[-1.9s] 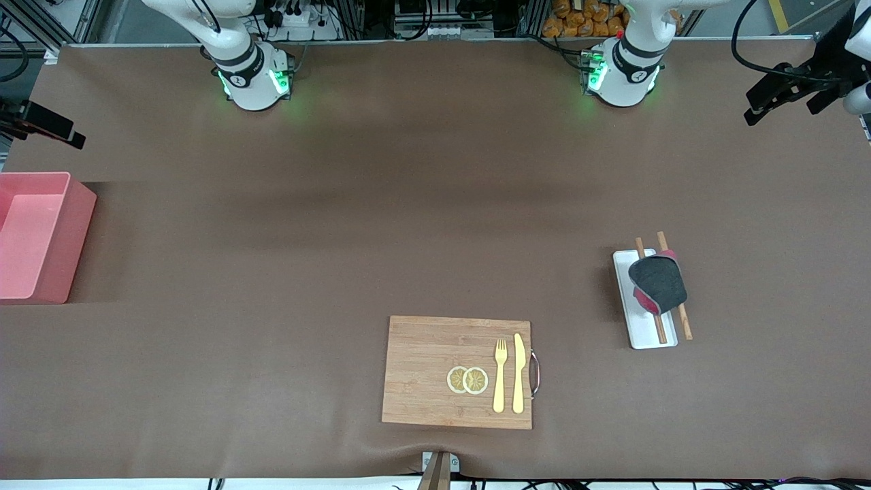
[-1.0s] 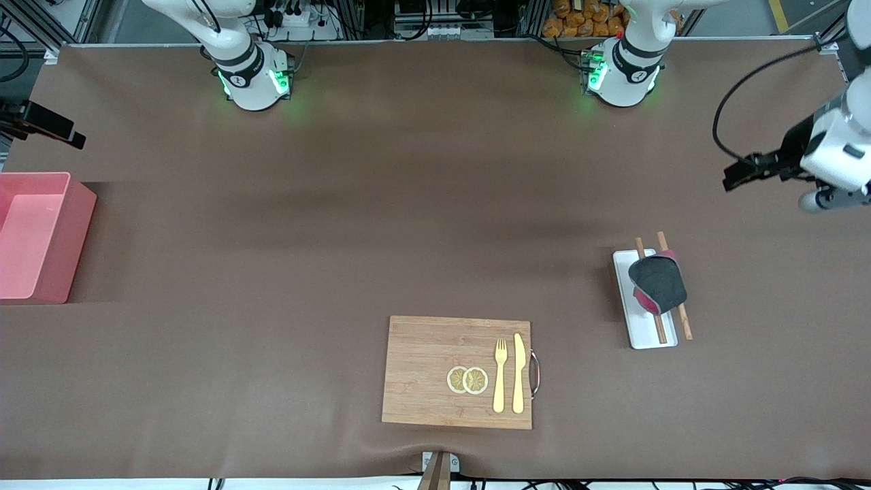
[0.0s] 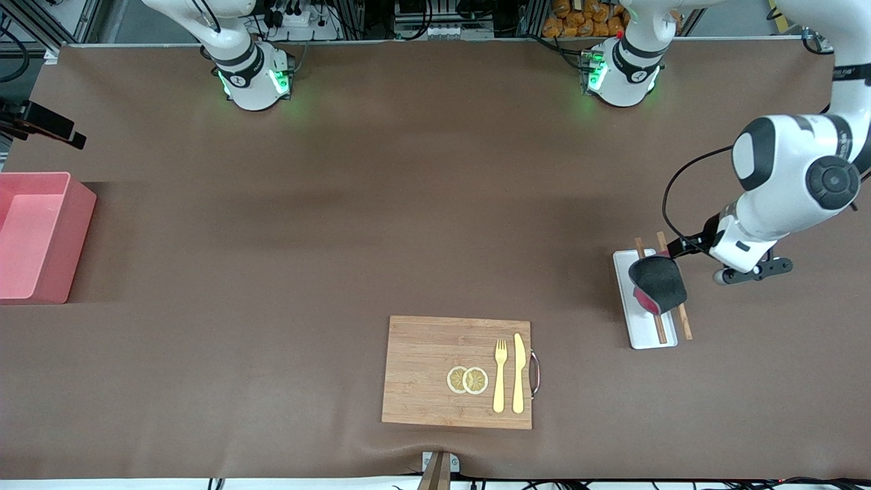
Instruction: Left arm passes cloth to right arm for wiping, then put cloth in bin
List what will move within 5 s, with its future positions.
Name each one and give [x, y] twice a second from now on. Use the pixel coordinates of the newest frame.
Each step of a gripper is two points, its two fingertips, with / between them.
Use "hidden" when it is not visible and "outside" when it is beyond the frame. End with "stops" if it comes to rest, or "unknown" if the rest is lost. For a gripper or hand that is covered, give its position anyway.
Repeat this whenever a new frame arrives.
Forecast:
grey and pink cloth: [657, 282] [657, 282] [658, 282] [659, 283] [659, 284] [634, 277] [539, 263] [448, 244] [397, 238] [347, 231] [343, 227]
robot's left gripper: [673, 256]/[705, 249] [665, 264]/[690, 259] [665, 264]/[686, 260] [670, 263]/[676, 262] [671, 264]/[673, 264] [657, 258]/[658, 258] [558, 234]/[560, 234] [450, 217]/[451, 217] [394, 214]/[395, 214] [345, 208]/[346, 207] [334, 203]/[334, 202]
robot's right gripper: [30, 135]/[82, 143] [30, 135]/[83, 143] [30, 135]/[83, 143] [30, 135]/[83, 143] [44, 140]/[96, 147] [118, 174]/[166, 174] [196, 220]/[240, 216] [273, 246]/[304, 248] [323, 254]/[346, 269] [340, 246]/[361, 266] [362, 235]/[374, 243]

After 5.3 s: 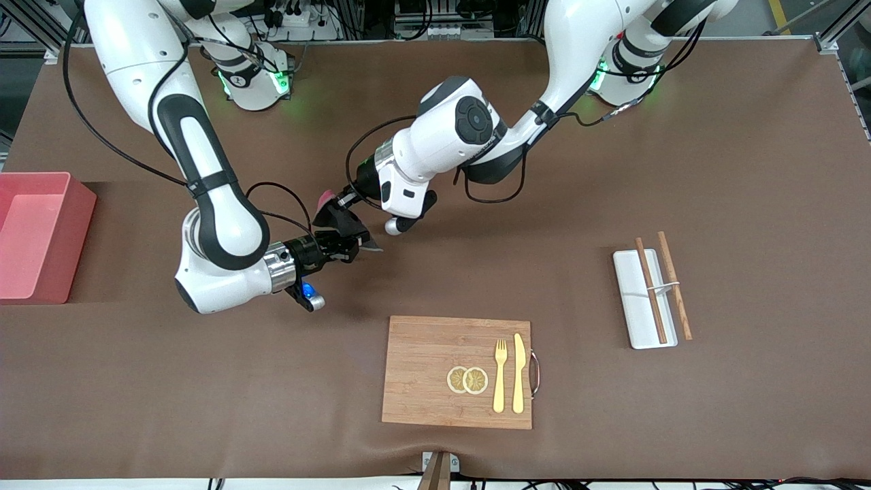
grey and pink cloth: [342, 225] [336, 245] [318, 263] [221, 261] [115, 246] [80, 239] [128, 251] [218, 263] [233, 257] [165, 242] [97, 227]
robot's left gripper: [332, 204]/[333, 203] [330, 222]/[342, 212] [428, 276]/[450, 244] [599, 284]/[634, 258] [692, 243]/[737, 225] [721, 195]/[774, 181] [745, 167]/[801, 156] [757, 174]/[815, 163] stops
robot's right gripper: [368, 232]/[370, 233] [357, 245]/[358, 245] [308, 267]/[309, 267] [207, 262]/[207, 262] [103, 241]/[104, 241] [39, 211]/[40, 211] [126, 241]/[127, 241] [233, 255]/[234, 254] [306, 244]/[306, 244] [207, 230]/[208, 230] [85, 217]/[85, 216]

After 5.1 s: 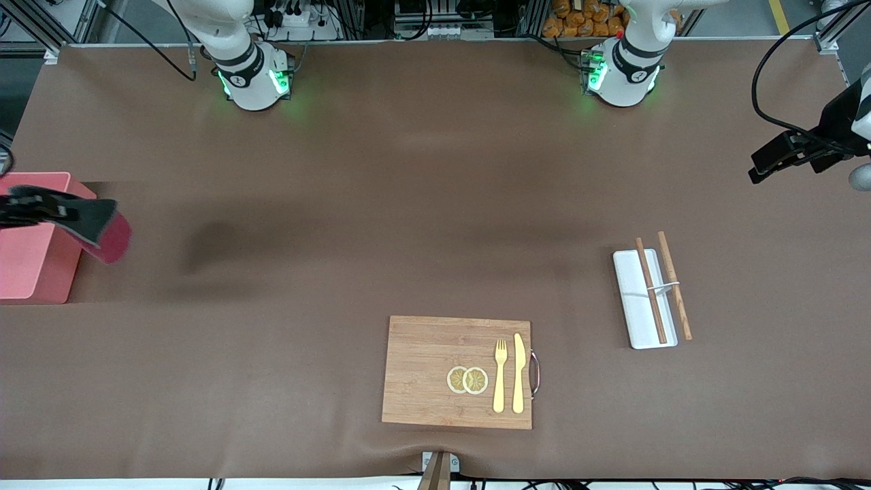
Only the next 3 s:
grey and pink cloth: [90, 226] [47, 231] [5, 237] [21, 234] [37, 231] stops
robot's right gripper: [74, 215]/[74, 214] outside outside outside outside [10, 230]/[64, 213] [54, 192]/[108, 186]

